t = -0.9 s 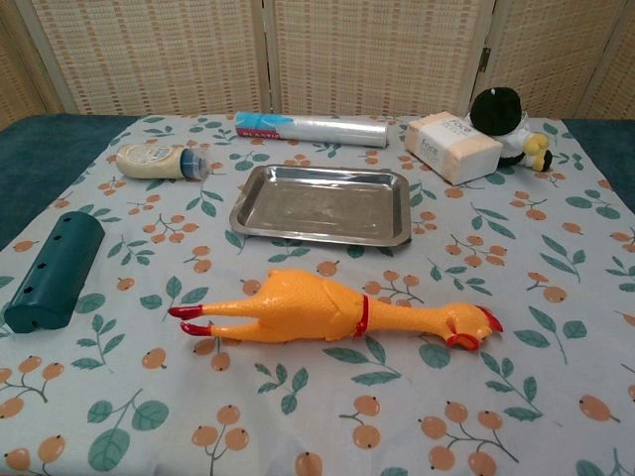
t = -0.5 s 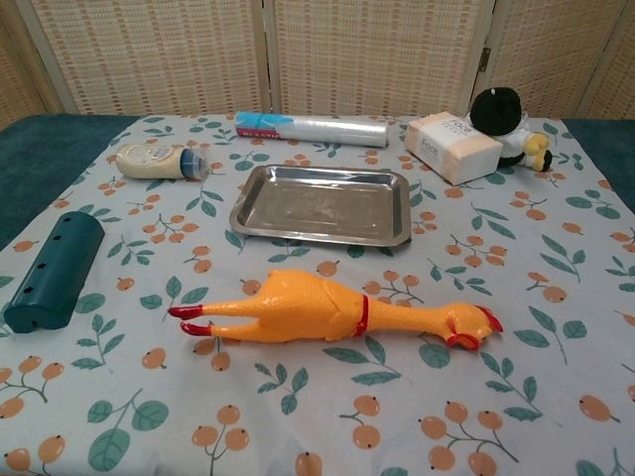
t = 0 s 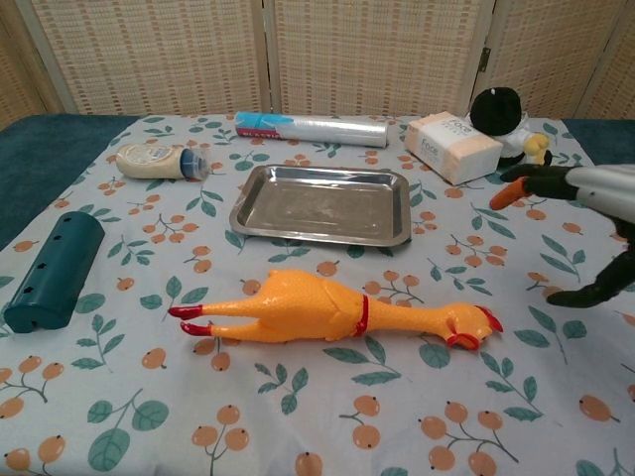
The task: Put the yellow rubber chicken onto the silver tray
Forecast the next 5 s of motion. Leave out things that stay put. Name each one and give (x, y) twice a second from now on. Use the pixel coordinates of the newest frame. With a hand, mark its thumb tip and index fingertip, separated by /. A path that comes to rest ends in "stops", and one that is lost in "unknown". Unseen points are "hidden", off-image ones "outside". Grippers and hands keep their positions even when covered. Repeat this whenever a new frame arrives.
yellow rubber chicken: (331, 312) (331, 312) (331, 315) (321, 289) (282, 235) (242, 213) (221, 204) (203, 195) (211, 201) (225, 206) (238, 210)
left robot hand: outside outside outside outside (0, 248)/(50, 138) (72, 266)/(126, 160) (118, 253)/(157, 153) (151, 242)/(175, 137) (162, 237)/(166, 154) (174, 238)/(172, 160) (188, 261)/(203, 159)
right robot hand: (548, 298)/(491, 205) (403, 341)/(374, 284) (386, 340)/(378, 305) (370, 295)/(370, 267) (329, 243)/(333, 213) (290, 228)/(297, 196) (270, 223)/(279, 192) (251, 218)/(261, 188) (261, 226)/(269, 194) (270, 229)/(279, 196) (283, 227)/(291, 195)

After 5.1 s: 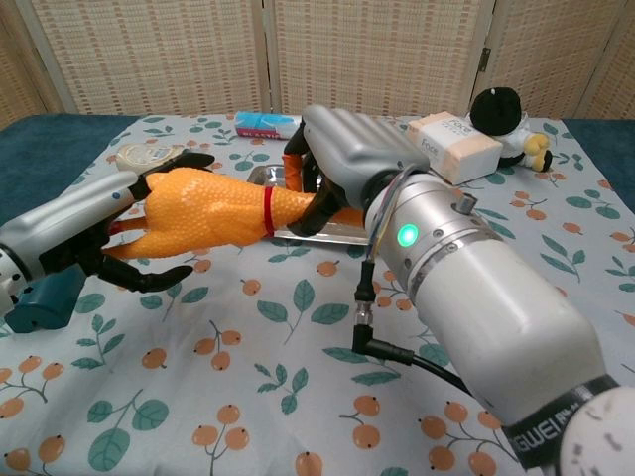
yellow rubber chicken: (242, 211) (247, 206) (248, 206) (249, 209) (281, 183) (345, 136) (351, 156) (325, 181) (358, 181) stops
left robot hand: (192, 269)/(213, 159) (201, 256)/(217, 146) (197, 242)/(192, 163) (196, 249)/(195, 169) (174, 239)/(192, 152) (70, 169)/(86, 74) (2, 174)/(24, 70) (9, 178)/(32, 79) (13, 179)/(37, 82) outside outside
right robot hand: (288, 226)/(295, 194) (291, 224)/(298, 192) (292, 222)/(300, 189) (294, 226)/(302, 193) (322, 202)/(337, 171) (380, 158)/(397, 128) (380, 175)/(390, 148) (344, 203)/(341, 157) (371, 195)/(364, 109) (411, 174)/(391, 60) outside

